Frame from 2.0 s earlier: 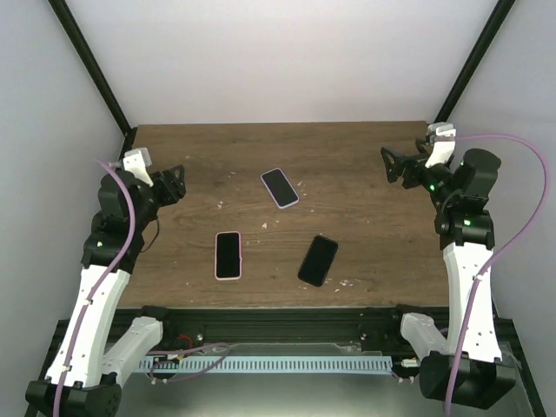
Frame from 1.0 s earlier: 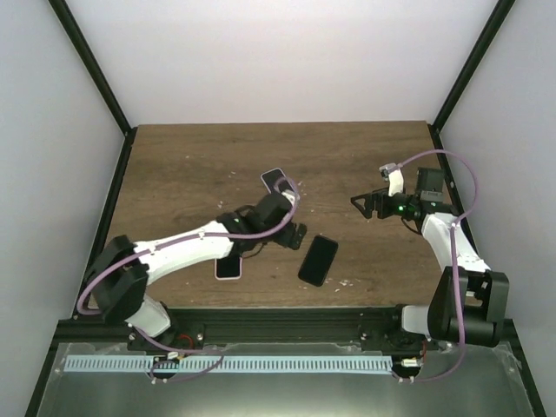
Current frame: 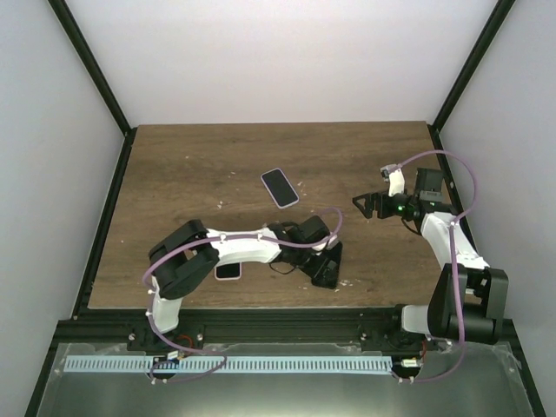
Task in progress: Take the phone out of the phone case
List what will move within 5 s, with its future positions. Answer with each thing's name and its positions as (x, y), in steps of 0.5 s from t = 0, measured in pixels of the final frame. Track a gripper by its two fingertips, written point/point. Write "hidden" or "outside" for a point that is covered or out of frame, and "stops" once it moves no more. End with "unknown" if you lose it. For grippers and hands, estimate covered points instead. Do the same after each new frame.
black phone: (328, 263) (340, 263) (340, 264) (335, 268) (338, 263) (341, 259) stops
black phone case: (328, 263) (340, 263) (340, 264) (335, 268) (338, 263) (341, 259) stops
robot's left gripper: (313, 263)/(334, 277) (297, 232)/(322, 249) (221, 205)/(253, 215) (217, 207)/(249, 219) (218, 208)/(249, 220) (218, 211)/(249, 220) (243, 231)/(269, 236) (262, 233)/(282, 235) stops
robot's right gripper: (353, 200)/(376, 195) (358, 215)/(380, 204) (333, 267)/(350, 250) (320, 275)/(335, 251) (329, 278)/(344, 252) (338, 269)/(353, 248) (340, 267)/(351, 247) (322, 249)/(333, 229) (342, 265)/(356, 239) (346, 271)/(359, 246) (348, 274)/(360, 250)

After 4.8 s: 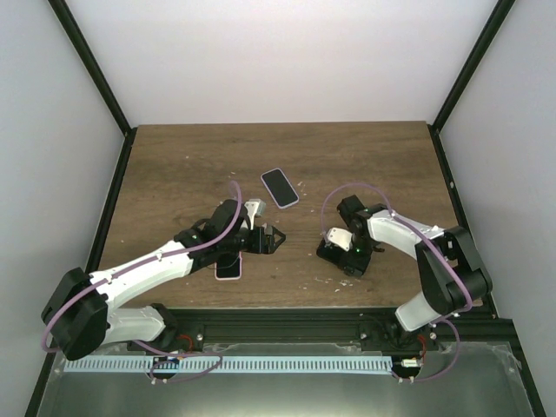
black phone: (343, 255) (341, 255) (318, 239) (309, 234) (302, 232) (288, 226) (281, 233) (279, 230) (280, 227) (279, 230) (273, 236)
black phone case: (343, 255) (341, 255) (318, 239) (309, 234) (302, 232) (288, 226) (281, 233) (279, 230) (280, 227) (279, 230) (273, 236)
robot's left gripper: (265, 235)/(285, 237) (265, 237)/(285, 239) (275, 241)/(293, 239) (297, 234)/(306, 231) (301, 230)/(302, 229) (282, 213)/(283, 214) (280, 229)/(281, 230) (275, 217)/(278, 225) (280, 214)/(280, 216) (280, 218)/(280, 219) (273, 226)/(273, 228)
robot's right gripper: (348, 274)/(360, 250) (348, 271)/(358, 251) (318, 255)/(329, 236) (305, 252)/(316, 233) (301, 253)/(316, 229) (293, 232)/(303, 209) (292, 244)/(292, 238) (292, 238)/(292, 236) (293, 234)/(293, 232) (295, 239)/(293, 229) (296, 261)/(292, 242)

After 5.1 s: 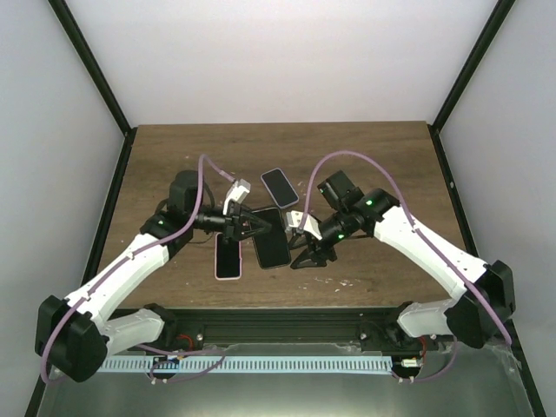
black phone: (271, 237) (270, 237) (270, 237) (269, 236) (269, 236) (269, 234) (268, 235) (268, 232) (270, 221) stops
black phone case: (271, 237) (270, 237) (270, 237) (269, 236) (269, 236) (269, 234) (268, 235) (268, 232) (270, 221) stops
robot's left gripper: (271, 226)/(271, 227) (270, 225)/(270, 227) (270, 225)/(270, 227) (269, 223)/(269, 225) (270, 223)/(269, 224) (270, 222)/(269, 223) (270, 222)/(270, 223) (271, 220)/(270, 221) (271, 209)/(271, 210) stops
robot's right gripper: (292, 267)/(289, 249) (291, 265)/(289, 251) (289, 261)/(287, 253) (289, 262)/(287, 253) (290, 262)/(288, 254) (290, 260)/(288, 251) (290, 259)/(287, 250) (289, 255)/(286, 245) (290, 236)/(290, 223) (286, 233)/(289, 221) (281, 231)/(284, 220)

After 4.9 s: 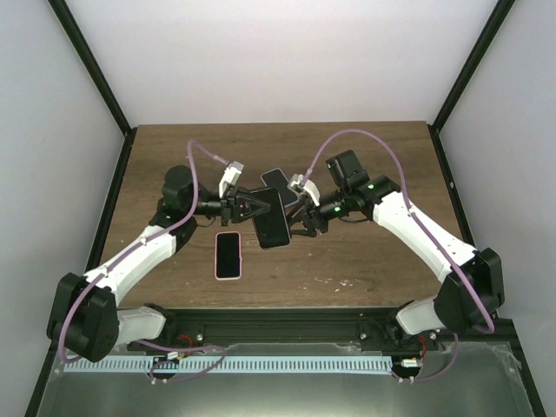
black phone: (270, 218) (275, 214) (295, 205) (315, 225) (317, 240) (315, 244) (310, 240) (309, 238) (308, 236) (308, 235) (296, 229)
black phone case: (270, 218) (275, 214) (297, 205) (317, 225) (319, 240) (317, 244) (312, 240) (312, 238) (312, 236) (313, 234) (314, 225)
robot's left gripper: (271, 208)/(271, 209) (277, 203)/(277, 204) (273, 188)/(282, 190) (281, 217)/(292, 220) (297, 231)/(311, 237) (300, 254)/(311, 265) (301, 252)/(311, 264) (300, 245)/(309, 258) (302, 244)/(310, 255) (303, 245)/(304, 246) (299, 240)/(299, 241)
robot's right gripper: (282, 230)/(285, 219) (282, 224)/(283, 221) (305, 213)/(306, 213) (328, 236)/(330, 236) (323, 251)/(324, 251) (321, 253)/(322, 254) (315, 249)/(316, 249) (314, 247)/(315, 247) (313, 246)/(314, 246) (311, 242)/(312, 243) (311, 234)/(312, 234)

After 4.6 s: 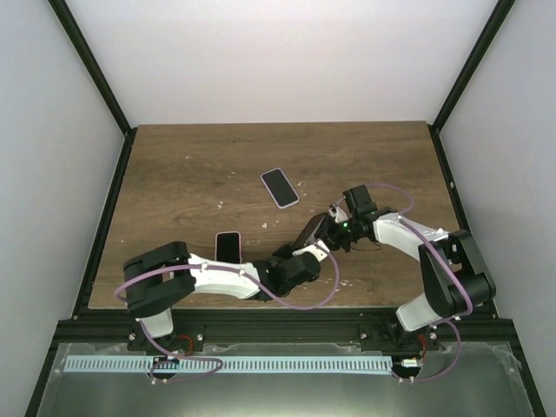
black phone: (308, 235) (292, 226) (276, 217) (266, 223) (268, 222) (271, 219) (282, 217) (300, 213) (305, 209) (308, 206) (311, 205)
black phone case: (314, 234) (314, 221) (314, 209) (337, 188) (384, 187) (392, 200) stops
robot's left gripper: (302, 245)/(303, 246) (297, 238)/(297, 238) (268, 232)/(269, 232) (258, 237)/(258, 238) (259, 237)/(260, 237) (262, 235)/(263, 236) (273, 234)/(274, 235) (305, 223)/(306, 223) (309, 222)/(310, 222) (311, 216)/(314, 218) (314, 215)/(324, 225)
robot's right gripper: (311, 242)/(312, 242) (310, 230)/(311, 231) (320, 218)/(321, 218) (348, 196)/(350, 196) (395, 193)/(396, 193) (403, 203)/(409, 203) (403, 192)/(412, 192) (385, 199)/(392, 200) (384, 196)/(391, 197) (386, 194)/(393, 194) (387, 194)/(395, 194)

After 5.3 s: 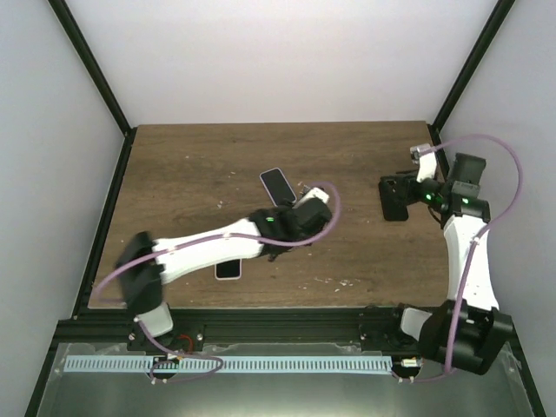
phone in lavender case: (278, 188) (278, 188) (278, 188) (276, 191) (260, 205) (250, 207) (247, 207) (247, 207) (249, 207) (255, 203) (259, 199)
robot's left gripper: (292, 206)/(313, 220) (205, 204)/(237, 209) (195, 204)/(227, 210) (193, 203)/(226, 209) (193, 202)/(226, 208) (193, 202)/(226, 208) (193, 202)/(225, 208) (192, 202)/(224, 207) (188, 199)/(220, 204) stops
robot's right gripper: (381, 179)/(396, 175) (305, 186)/(325, 170) (284, 190)/(304, 178) (264, 191)/(282, 178) (255, 218)/(271, 198) (243, 218)/(261, 202) (241, 212)/(260, 195) (251, 208)/(267, 191) (219, 225)/(229, 213) (232, 224)/(245, 212) (246, 215)/(262, 193)

